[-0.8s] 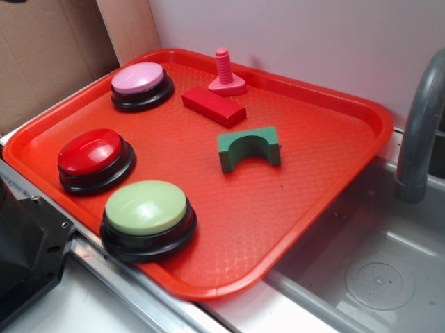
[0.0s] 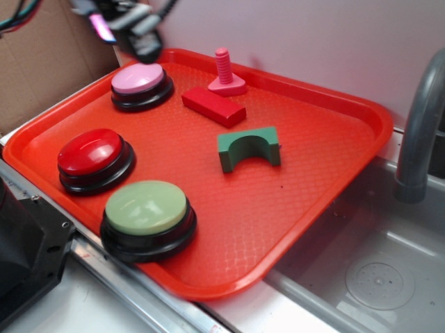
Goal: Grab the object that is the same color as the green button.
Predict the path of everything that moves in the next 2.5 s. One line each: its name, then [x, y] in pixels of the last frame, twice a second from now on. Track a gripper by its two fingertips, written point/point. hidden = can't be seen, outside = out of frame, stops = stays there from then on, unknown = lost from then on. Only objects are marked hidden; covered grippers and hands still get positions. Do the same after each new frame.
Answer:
robot's right gripper: [123, 51]/[153, 65] [220, 119]/[252, 139] [243, 142]/[264, 169] [249, 158]/[259, 173] [205, 92]/[216, 104] outside

